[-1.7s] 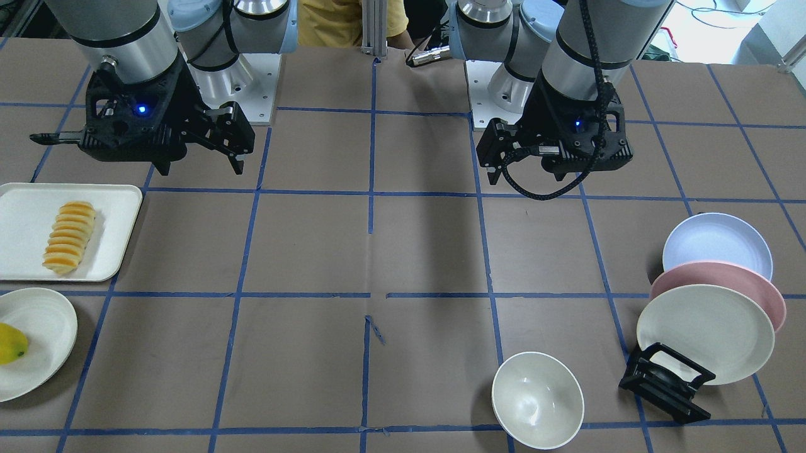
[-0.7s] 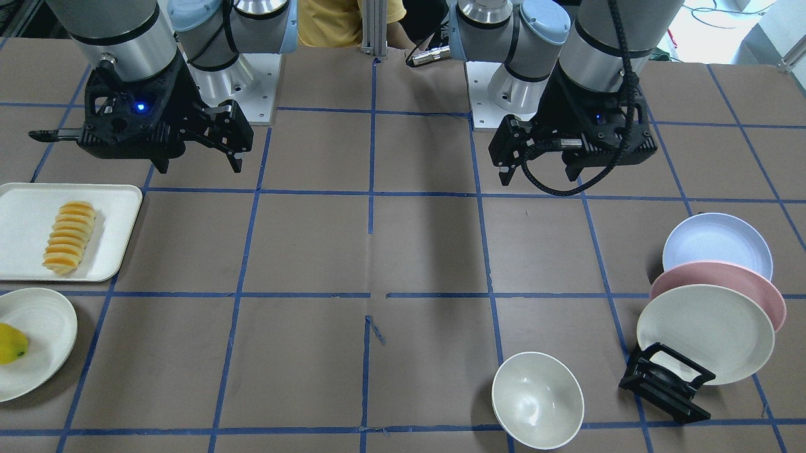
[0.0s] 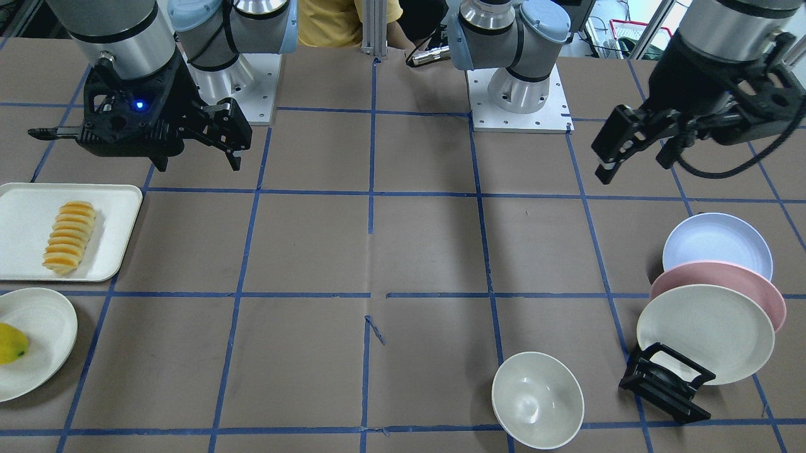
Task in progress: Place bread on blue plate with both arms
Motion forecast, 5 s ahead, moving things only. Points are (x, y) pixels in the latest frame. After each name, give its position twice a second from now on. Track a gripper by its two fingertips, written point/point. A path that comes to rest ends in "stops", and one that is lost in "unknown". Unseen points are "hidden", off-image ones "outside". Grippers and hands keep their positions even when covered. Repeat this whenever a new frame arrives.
blue plate: (718, 253) (718, 253) (718, 253) (718, 253) (718, 253) (718, 253) (721, 248) (726, 240) (723, 232) (683, 218) (642, 204)
robot's left gripper: (659, 165)/(603, 179) (783, 143)/(752, 172) (796, 154)/(775, 181) (777, 178)/(756, 204) (765, 188)/(744, 214) (755, 200)/(737, 222) (746, 209)/(738, 220) (746, 212)/(746, 212) (763, 201)/(763, 201) (760, 161)/(760, 161) (711, 147)/(711, 147)
robot's right gripper: (236, 167)/(169, 168) (234, 171)/(168, 172) (230, 172)/(163, 173) (229, 178)/(163, 179) (181, 200)/(117, 202) (135, 205)/(74, 205) (90, 203)/(33, 205) (72, 216)/(23, 214) (85, 223)/(41, 220) (92, 229)/(50, 226) (90, 233)/(50, 231)

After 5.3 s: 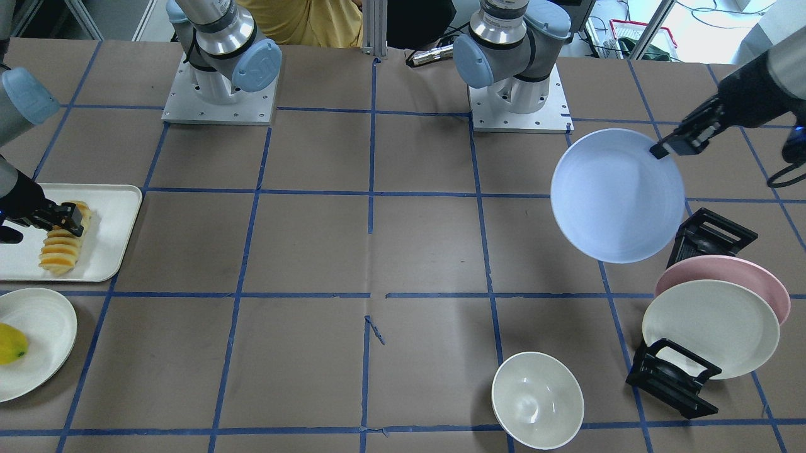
ridged yellow bread: (64, 238) (51, 229) (38, 220) (79, 227) (176, 252) (273, 277) (317, 283) (338, 280) (358, 277) stops
blue plate: (617, 195) (524, 229) (432, 263) (383, 281) (379, 283) stops
robot's left gripper: (655, 155)/(655, 155) (518, 218)/(518, 218) (435, 240)/(435, 240) (410, 243)/(410, 243) (418, 243)/(403, 256) (472, 224)/(437, 253) (523, 175)/(480, 201) (559, 146)/(503, 159) (551, 164)/(492, 165) (543, 185)/(482, 181) (542, 185)/(481, 181)
robot's right gripper: (84, 233)/(54, 231) (61, 225)/(55, 225) (51, 209)/(43, 209) (52, 212)/(46, 213) (138, 234)/(132, 235) (271, 263)/(265, 263) (357, 272)/(352, 271) (375, 274)/(367, 272) (385, 272)/(344, 265) (330, 268)/(279, 261) (250, 206)/(187, 205)

